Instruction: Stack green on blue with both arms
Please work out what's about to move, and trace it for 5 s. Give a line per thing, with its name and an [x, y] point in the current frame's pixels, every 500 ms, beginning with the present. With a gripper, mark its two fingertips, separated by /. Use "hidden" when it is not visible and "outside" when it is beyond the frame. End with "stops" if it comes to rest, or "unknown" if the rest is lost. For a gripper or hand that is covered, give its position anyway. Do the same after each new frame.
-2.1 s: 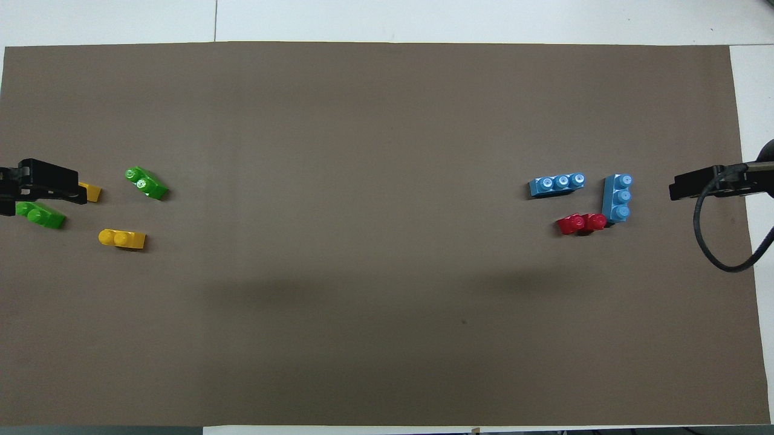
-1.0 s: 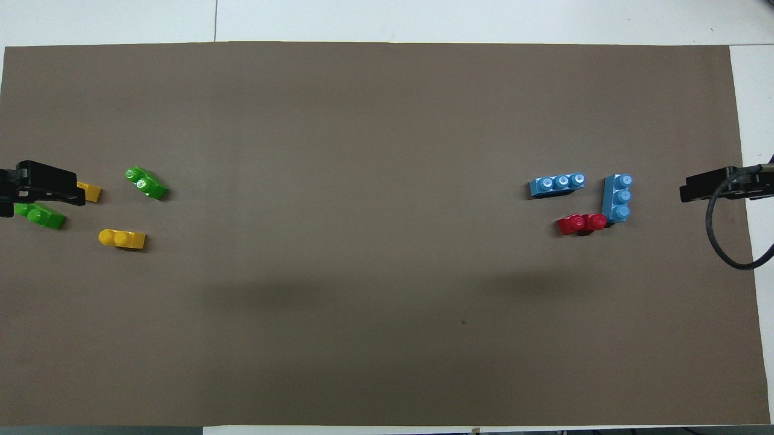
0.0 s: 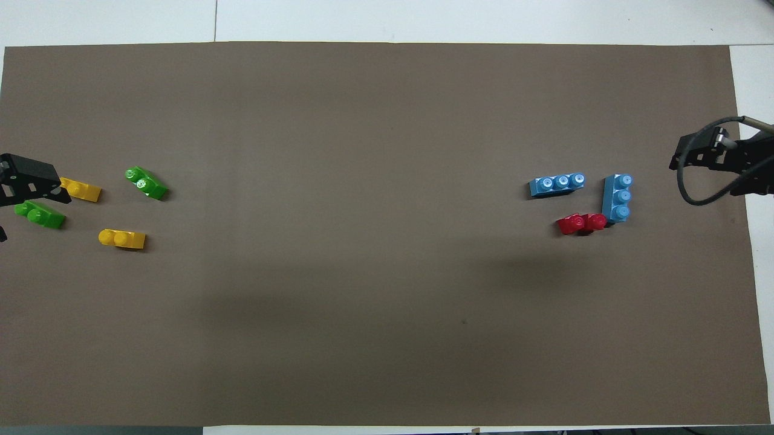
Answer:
robot's left gripper: [60, 196]/outside [75, 195]/[31, 243] [95, 193]/[59, 240] [126, 175]/[96, 216] [139, 165]/[112, 203] [141, 156]/[116, 193] [145, 151]/[121, 187] [150, 158]/[125, 192] [152, 159]/[128, 191] [147, 169]/[134, 184] [146, 171]/[135, 182]
robot's right gripper: [734, 186]/[676, 163] [677, 185]/[645, 140] [635, 184]/[614, 136] [610, 190]/[592, 146] [603, 200]/[588, 157] [596, 200]/[585, 157] [587, 207]/[578, 166] [580, 202]/[574, 160] [575, 198]/[571, 160] [568, 191]/[566, 169] [564, 189]/[563, 174]

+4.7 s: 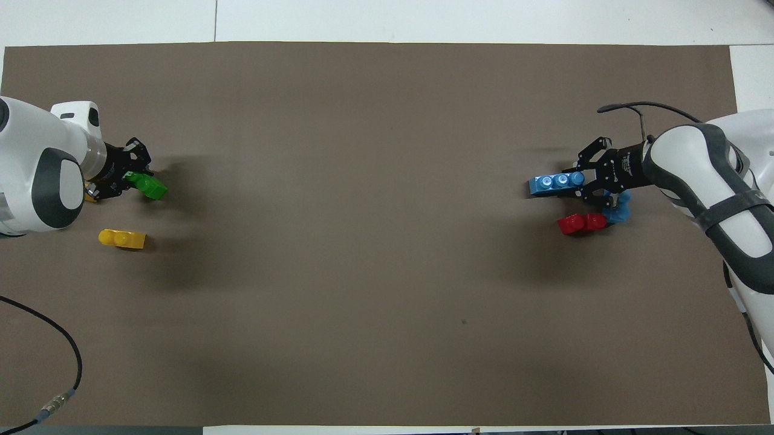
green toy brick: [146, 185] [144, 182] [135, 180] [136, 178] [168, 179] [231, 198] [293, 218] [325, 228] [343, 233] [352, 236] [356, 236]
blue toy brick: [556, 184] [550, 180] [504, 177] [453, 178] [400, 193] [383, 210] [369, 225] stops
robot's left gripper: [146, 171]/[136, 182] [143, 169]/[133, 180] [126, 165]/[116, 178] [132, 166]/[124, 183] [159, 168]/[157, 187] [228, 185]/[228, 205] [284, 210]/[285, 229] [318, 221]/[319, 239] [336, 224]/[338, 241] [346, 232]/[348, 248] [348, 228]/[350, 245]
robot's right gripper: [566, 190]/[564, 173] [561, 187]/[559, 172] [522, 175]/[520, 157] [457, 187]/[454, 170] [412, 202]/[413, 185] [392, 225]/[393, 209] [380, 235]/[381, 219] stops

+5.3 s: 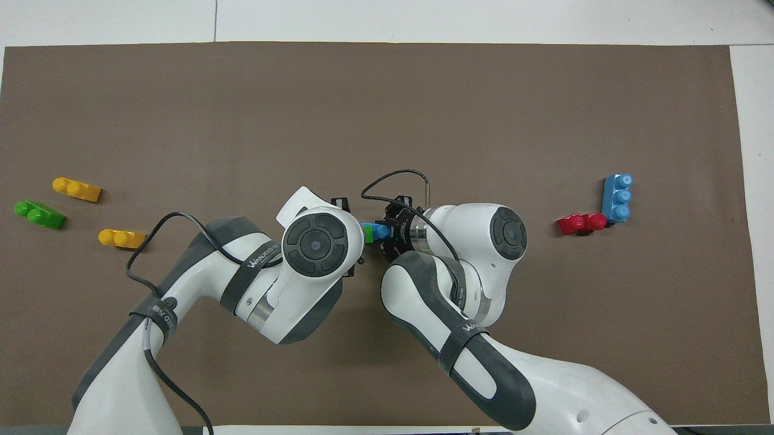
robot's left gripper: [345, 225]/[347, 241] [346, 221]/[348, 237] [347, 221]/[348, 237] [346, 217]/[346, 241] [320, 192]/[322, 240] [316, 191]/[318, 239] [294, 183]/[284, 230] [264, 176]/[242, 218] [232, 176]/[199, 213] [194, 177]/[150, 206] [139, 179]/[86, 200]
robot's right gripper: [378, 239]/[379, 224] [378, 239]/[379, 224] [378, 239]/[379, 224] [378, 239]/[379, 224] [379, 240]/[379, 223] [385, 251]/[387, 213] [408, 235]/[412, 196] [459, 227]/[453, 182] [533, 226]/[511, 184] [595, 223]/[558, 190] [647, 213]/[599, 196]

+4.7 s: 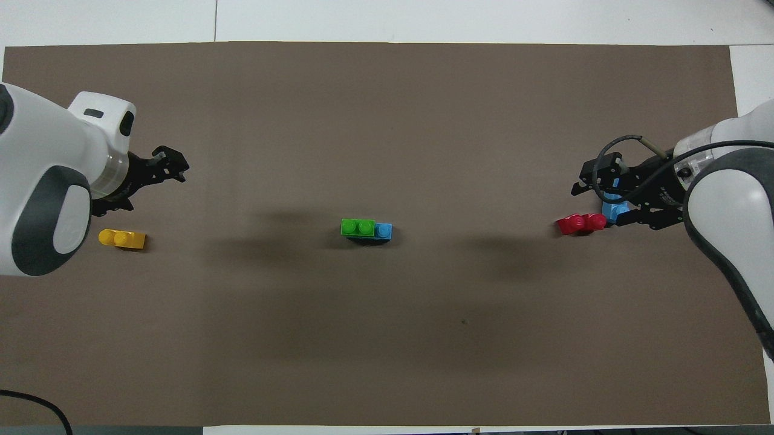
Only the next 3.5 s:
robot's left gripper: [177, 176]/[129, 202] [126, 181]/[69, 199] [105, 181]/[42, 192] [102, 199]/[38, 202] [101, 187]/[38, 197] [93, 181]/[28, 191] [89, 183]/[22, 190] [84, 184]/[16, 190]
robot's right gripper: [615, 219]/[574, 191] [664, 214]/[613, 201] [701, 217]/[641, 207] [729, 200]/[664, 192] [737, 194]/[671, 189] stops

